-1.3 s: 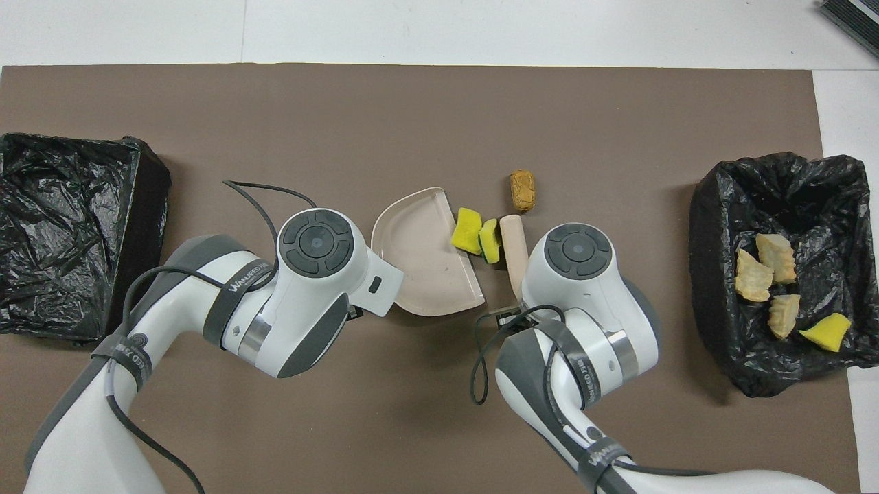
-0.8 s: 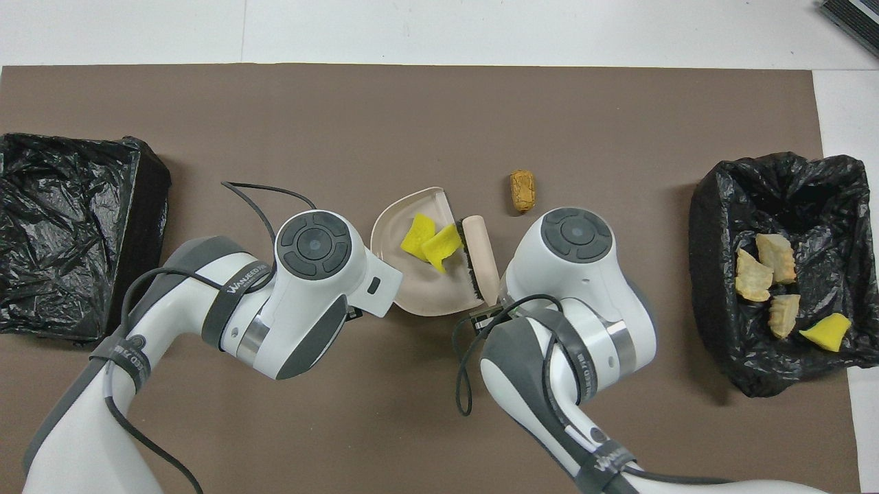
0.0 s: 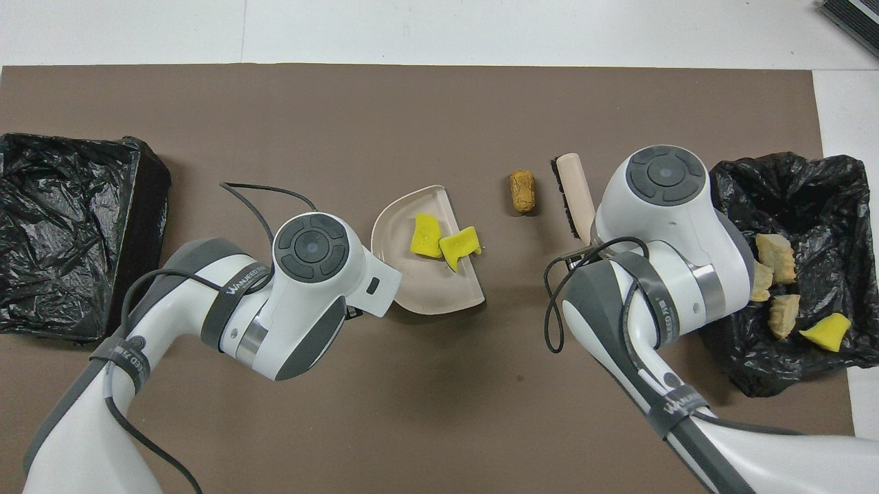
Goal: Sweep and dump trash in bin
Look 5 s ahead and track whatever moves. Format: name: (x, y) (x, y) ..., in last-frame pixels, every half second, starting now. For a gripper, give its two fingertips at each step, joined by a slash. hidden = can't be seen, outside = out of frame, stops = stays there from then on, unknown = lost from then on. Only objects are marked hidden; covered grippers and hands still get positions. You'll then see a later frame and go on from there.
beige dustpan: (415, 257) (415, 257) (405, 254) (365, 246) (239, 221) (83, 210) (9, 221) (2, 230) (6, 239) (108, 219) (271, 194)
beige hand brush: (592, 240) (527, 247) (466, 280) (507, 267) (509, 279) (449, 332) (410, 378) (406, 391) stops
yellow sponge piece: (426, 235) (426, 235) (390, 255) (348, 247) (222, 224) (66, 223) (0, 237) hidden (19, 235) hidden hidden
notched yellow sponge piece: (460, 246) (460, 246) (424, 269) (388, 263) (266, 242) (109, 234) (34, 256) (29, 274) (24, 279) hidden hidden
brown nugget: (522, 191) (486, 199) (409, 225) (372, 217) (250, 191) (85, 180) (29, 203) (52, 222) (52, 225) hidden hidden
robot's left gripper: (349, 285)/(344, 269) (350, 285)/(344, 269) (343, 284)/(337, 268) (314, 271)/(311, 255) (162, 242)/(160, 223) outside outside outside outside outside (227, 260)/(210, 248)
robot's right gripper: (608, 267)/(594, 272) (547, 265)/(534, 270) (487, 301)/(476, 307) (537, 288)/(525, 293) (543, 300)/(529, 304) (463, 364)/(448, 366) (416, 416)/(402, 417) (420, 425)/(400, 425) (443, 401)/(388, 399) (526, 335)/(462, 330) (653, 254)/(588, 261)

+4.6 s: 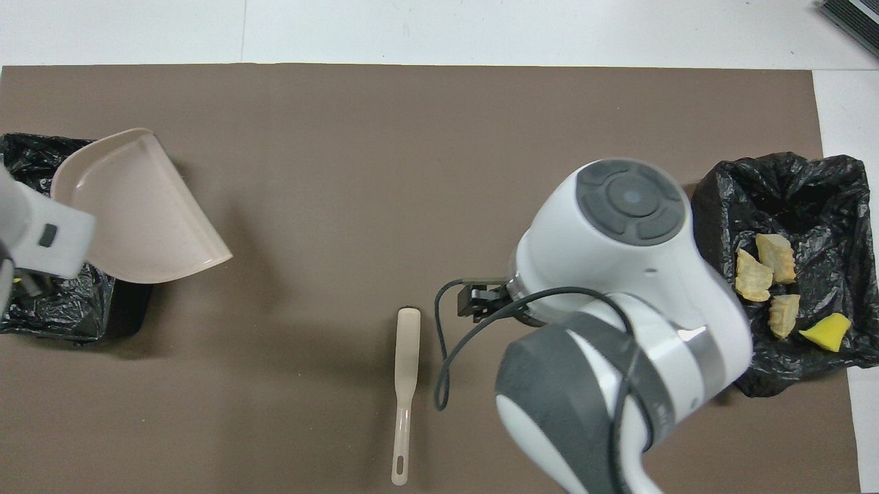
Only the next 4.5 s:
beige dustpan: (126, 215) (298, 190) (391, 169) (411, 163) (426, 172) stops
robot's left gripper: (24, 269)/(11, 248) (253, 259)/(235, 248) (382, 231)/(365, 227) (412, 224)/(395, 222) (426, 226)/(410, 225) (430, 226)/(393, 222) (317, 199)/(257, 189) (123, 221)/(46, 202) (41, 232)/outside (39, 229)/outside
robot's right gripper: (542, 318)/(478, 316) (672, 248)/(606, 255) (759, 222)/(690, 228) (824, 227)/(750, 228) (827, 240)/(753, 241) stops

